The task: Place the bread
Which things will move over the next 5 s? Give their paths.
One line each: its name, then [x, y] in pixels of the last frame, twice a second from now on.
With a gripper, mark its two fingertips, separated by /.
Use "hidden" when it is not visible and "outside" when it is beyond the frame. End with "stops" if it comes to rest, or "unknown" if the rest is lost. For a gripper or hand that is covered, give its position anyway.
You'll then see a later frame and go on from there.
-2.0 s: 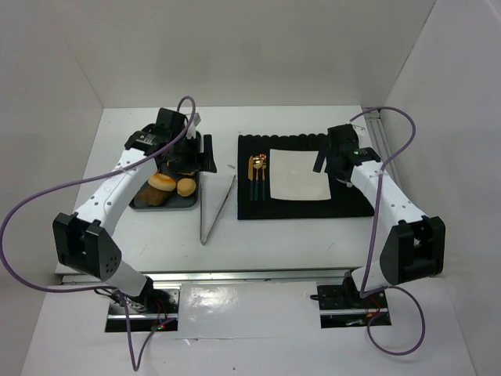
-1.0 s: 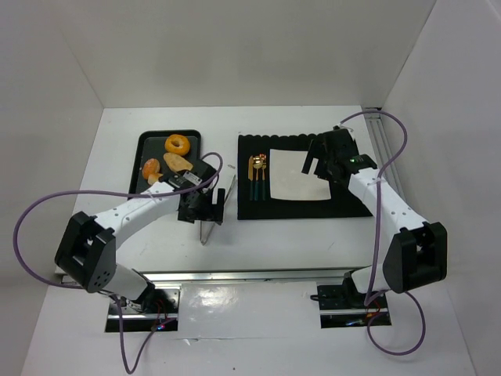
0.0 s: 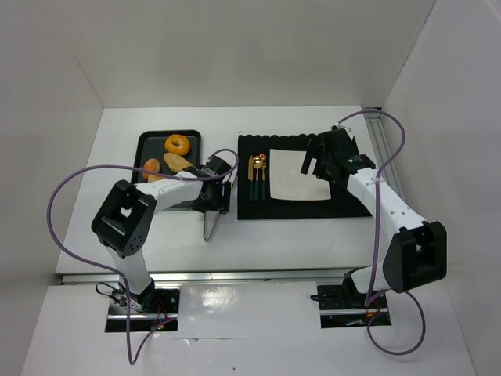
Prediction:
metal tongs: [215, 204] [212, 187] [156, 171] [145, 163] [143, 159] [142, 155] [166, 145] [240, 149] [284, 166] [268, 159] [187, 161]
glossy orange oval bun: [151, 168] [151, 168] [151, 168] [151, 168] [151, 165] [151, 159] [178, 144] [261, 142] [304, 165] [312, 170] [312, 170]
robot's left gripper: [204, 211]/[223, 212] [209, 190]/[213, 190] [153, 162]/[160, 159] [137, 169]/[150, 163] [135, 173]/[151, 166] [143, 175]/[151, 172] [143, 148]/[151, 145] [249, 161]/[257, 161] [282, 172]/[293, 173] [278, 162]/[291, 163] [164, 168]/[178, 161]
robot's right gripper: [305, 169]/[331, 177] [303, 168]/[329, 175] [302, 166]/[327, 172] [300, 168]/[325, 173] [298, 168]/[324, 174] [297, 167]/[323, 172] [297, 165]/[323, 171] [321, 152]/[347, 162] [346, 154]/[373, 169] [341, 157]/[368, 170] [334, 156]/[361, 168]

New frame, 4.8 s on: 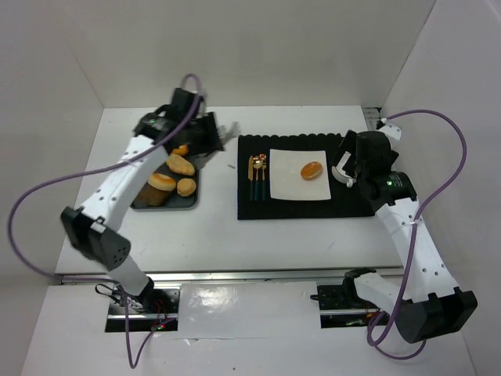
metal tongs: [217, 146] [148, 182] [152, 186] [154, 183] [157, 180] [161, 167] [163, 157] [172, 169] [174, 170] [181, 150] [251, 162]
golden bagel with pale underside: [162, 182] [162, 182] [163, 182] [164, 179] [164, 176] [167, 173] [170, 171] [171, 171] [171, 170] [185, 143] [260, 158]
robot's left gripper: [211, 152]/[224, 149] [140, 192]/[153, 182] [147, 196]/[159, 187] [154, 193]/[162, 187] [152, 190]/[163, 181] [163, 177]/[174, 169] [155, 168]/[168, 159] [166, 181]/[179, 173] [173, 183]/[180, 178] [175, 159]/[183, 155] [259, 168]/[267, 169]
robot's right gripper: [339, 155]/[366, 169] [328, 155]/[354, 167] [326, 154]/[352, 165] [323, 156]/[349, 167] [323, 156]/[349, 167] [323, 157]/[349, 167] [322, 158]/[348, 168] [321, 158]/[348, 168] [321, 159]/[347, 169] [319, 159]/[345, 169] [333, 151]/[360, 164]

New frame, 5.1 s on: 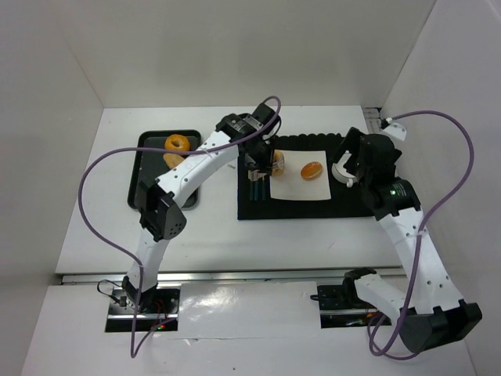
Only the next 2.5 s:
metal tongs: [265, 165] [282, 171] [262, 155] [224, 160] [218, 180] [218, 189]
golden bagel with pale underside: [276, 163] [292, 168] stops
robot's left gripper: [263, 172]/[270, 173] [275, 177]/[287, 178] [267, 162]/[279, 162] [213, 164]/[225, 165] [204, 190]/[222, 191] [207, 183]/[229, 184]
robot's right gripper: [339, 149]/[366, 163] [341, 148]/[369, 162] [339, 149]/[366, 162] [334, 150]/[361, 163] [330, 151]/[357, 163] [319, 162]/[345, 172]

